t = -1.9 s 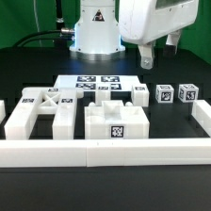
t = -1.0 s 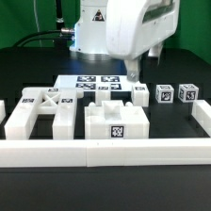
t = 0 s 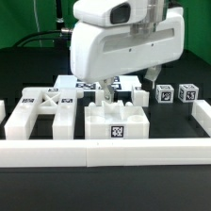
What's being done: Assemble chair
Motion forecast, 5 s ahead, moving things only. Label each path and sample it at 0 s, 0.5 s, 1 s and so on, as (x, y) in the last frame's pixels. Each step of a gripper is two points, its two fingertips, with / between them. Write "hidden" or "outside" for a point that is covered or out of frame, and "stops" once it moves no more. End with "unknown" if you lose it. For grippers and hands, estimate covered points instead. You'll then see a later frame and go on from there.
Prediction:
white chair seat: (116, 123) (116, 123) (116, 123) (116, 123) (114, 123) (115, 124) (135, 125) (163, 129) (176, 131) stops
gripper: (115, 101)/(144, 91) (114, 107)/(151, 102) (118, 118)/(156, 115) (121, 126)/(158, 122) (134, 124)/(146, 123) (139, 124)/(141, 124) (155, 125)/(156, 125) (184, 130)/(186, 130) (199, 132)/(200, 131) (189, 126)/(203, 124) (161, 100)/(195, 95)

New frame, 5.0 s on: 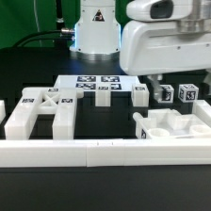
white chair leg: (140, 94) (140, 94) (140, 94) (140, 94) (140, 94) (140, 94) hidden hidden hidden (148, 72) (156, 68)
gripper: (161, 100)/(195, 95) (153, 103)/(189, 98) (122, 98)/(155, 95) (123, 96)/(155, 93) (125, 94)/(158, 91) (124, 97)/(155, 94) (125, 98)/(156, 95) (134, 97)/(148, 96) (136, 84)/(151, 83) (138, 80)/(153, 79) (149, 68)/(166, 66)

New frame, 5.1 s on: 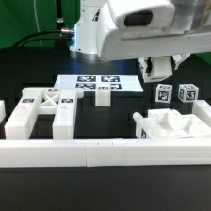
white chair leg: (159, 68) (175, 71) (181, 84) (193, 89) (203, 97) (206, 103) (205, 108) (203, 110) stops
gripper: (150, 70)/(167, 68) (166, 68)/(184, 66) (172, 77)/(190, 75) (193, 79)/outside (202, 86)/outside (200, 90)/outside (199, 99)/outside (191, 101)/outside (186, 88)/outside (188, 85)/outside (185, 86)/outside

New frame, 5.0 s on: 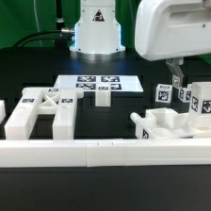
white chair seat: (175, 130) (175, 130) (176, 130) (176, 130) (179, 129) (181, 128) stops
white chair leg: (203, 110) (203, 110) (203, 110) (204, 109) (208, 109) (209, 109) (209, 110) stops
gripper: (185, 86)/outside (188, 98)/outside (197, 98)/outside (201, 97)/outside (199, 96)/outside (199, 95)/outside (200, 94)/outside (197, 93)/outside (190, 93)/outside (188, 94)/outside (191, 100)/outside

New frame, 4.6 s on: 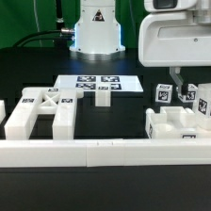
gripper: (189, 95)/outside (191, 102)/outside (201, 101)/outside (203, 100)/outside (201, 99)/outside (204, 97)/outside (198, 96)/outside (188, 99)/outside (190, 101)/outside (193, 101)/outside (198, 101)/outside

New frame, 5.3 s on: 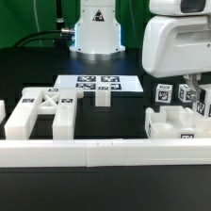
gripper: (202, 100)/outside (201, 99)/outside (202, 97)/outside (203, 97)/outside (191, 94)/outside (189, 95)/outside (193, 97)/outside (193, 98)/outside (203, 97)/outside (198, 96)/outside (199, 94)/outside

